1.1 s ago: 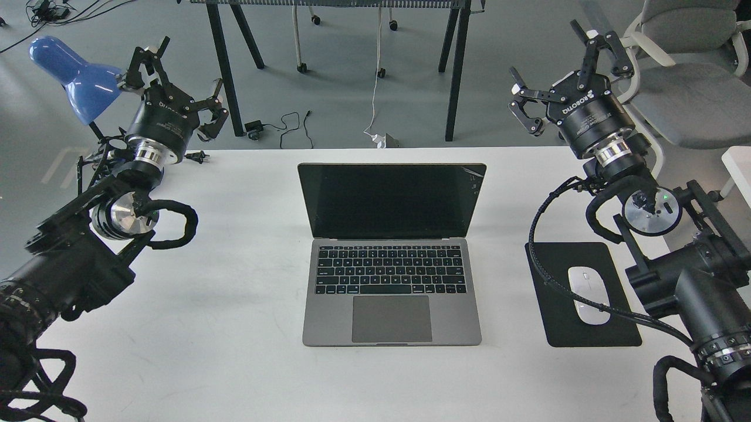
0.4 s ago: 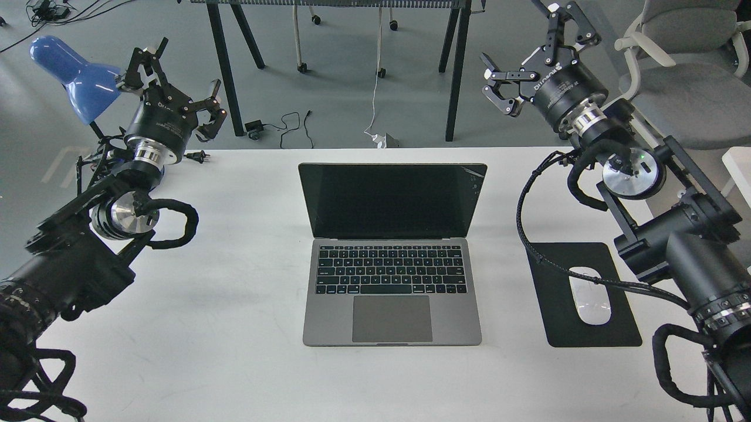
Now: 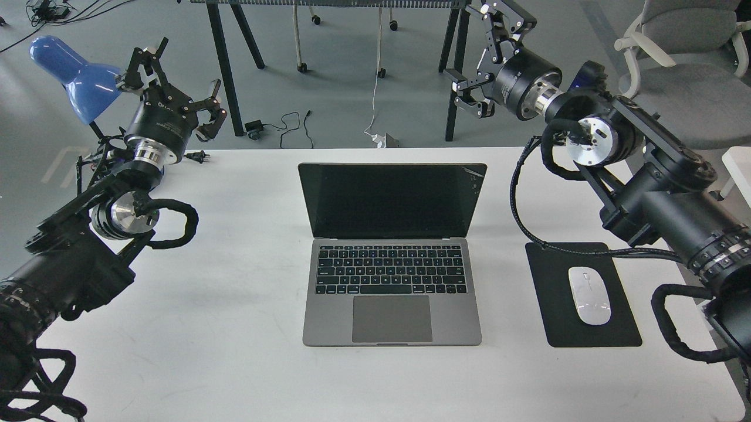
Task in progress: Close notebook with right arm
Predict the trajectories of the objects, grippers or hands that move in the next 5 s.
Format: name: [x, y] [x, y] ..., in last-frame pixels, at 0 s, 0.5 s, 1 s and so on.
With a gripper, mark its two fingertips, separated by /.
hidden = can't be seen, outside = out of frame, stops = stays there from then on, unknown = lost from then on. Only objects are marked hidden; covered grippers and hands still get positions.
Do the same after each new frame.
grey laptop: [392, 254] [392, 254] [392, 254] [392, 259] [392, 273] [392, 290] stops
robot's right gripper: [464, 10]/[445, 68] [420, 55]/[423, 108] [403, 88]/[416, 136] [404, 101]/[419, 147] [390, 142]/[411, 185] [371, 201]/[398, 238] [386, 263]/[416, 296] [400, 285]/[430, 317] [389, 227]/[412, 264] [451, 41]/[439, 98] outside/[484, 19]

